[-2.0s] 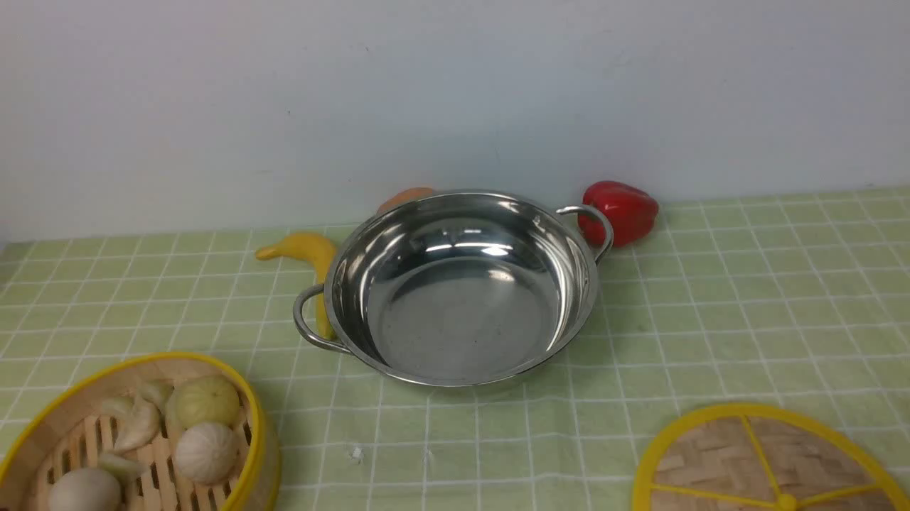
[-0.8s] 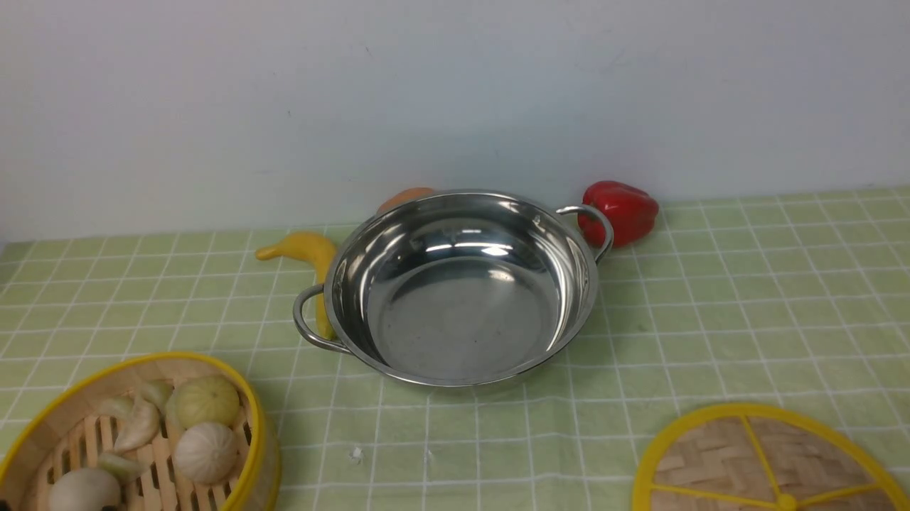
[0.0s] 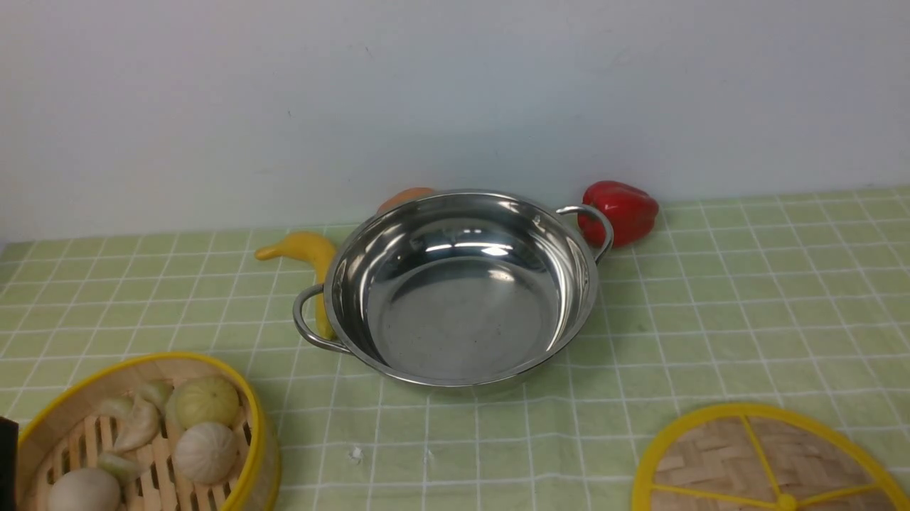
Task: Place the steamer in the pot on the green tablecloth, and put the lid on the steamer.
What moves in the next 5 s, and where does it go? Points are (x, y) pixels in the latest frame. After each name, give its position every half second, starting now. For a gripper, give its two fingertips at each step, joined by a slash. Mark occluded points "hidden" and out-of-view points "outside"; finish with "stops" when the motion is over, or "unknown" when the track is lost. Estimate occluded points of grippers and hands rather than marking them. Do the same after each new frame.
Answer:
bamboo steamer with buns: (134, 460) (134, 460) (134, 460) (134, 460) (134, 460) (134, 460) (131, 458) (100, 454) (158, 318) (338, 193) (418, 242)
robot's left gripper: outside outside/(91, 465) (124, 496)/outside outside outside outside outside outside (161, 306)/(166, 309) (394, 261)/(396, 266) (449, 319)/(450, 324)

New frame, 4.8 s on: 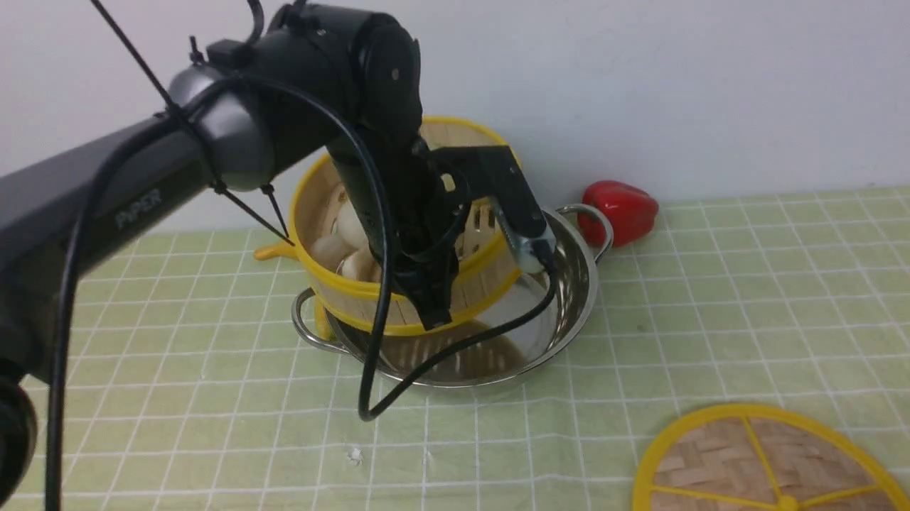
bamboo steamer with buns: (408, 227) (434, 263) (452, 287) (457, 291) stops
robot's left gripper: (435, 297)/(437, 302) (467, 333)/(469, 337) (481, 346)/(482, 351) (484, 326)/(494, 356) (437, 131)/(475, 167) outside outside outside/(2, 297) outside outside outside

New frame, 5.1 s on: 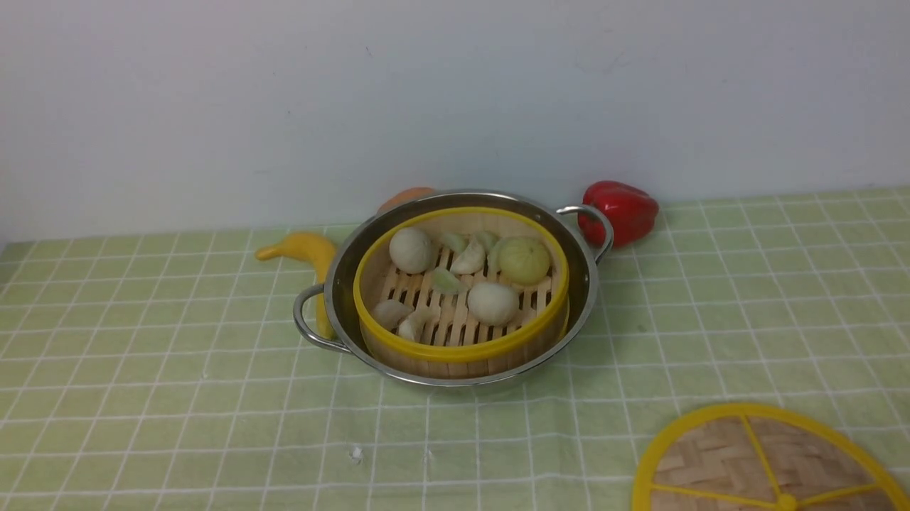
yellow-rimmed woven lid: (779, 500) (779, 500) (779, 500) (779, 500) (779, 500) (779, 500) (779, 500) (781, 456) (686, 299) (571, 221) (488, 234)
robot's right gripper: outside outside outside (894, 466)/outside (836, 473)/(864, 461) (782, 481)/(811, 460) outside/(808, 500) (792, 507)/(809, 497) (750, 268)/(767, 258) (522, 203)/(534, 190) (483, 229)/(493, 217)

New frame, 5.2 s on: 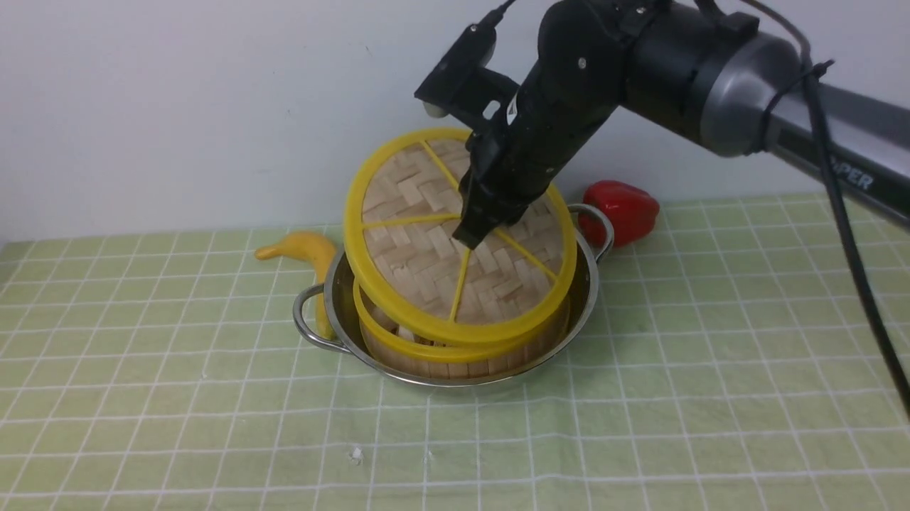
yellow-rimmed woven lid: (461, 238) (461, 252) (461, 265) (458, 273) stops
robot's right gripper: (475, 220)/(485, 207) (468, 218)/(477, 206) (462, 238)/(472, 226) (456, 241)/(465, 229) (454, 235)/(462, 223) (452, 243)/(461, 231) (447, 170)/(482, 127) outside (502, 63)/(506, 62) (761, 378)/(769, 373) outside

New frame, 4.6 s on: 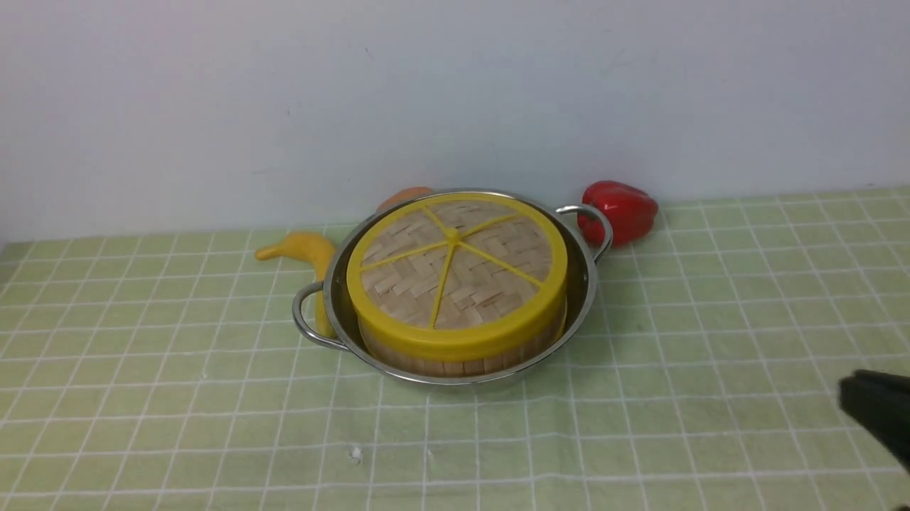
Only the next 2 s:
robot's right gripper: (845, 388)/(854, 384) outside outside stops

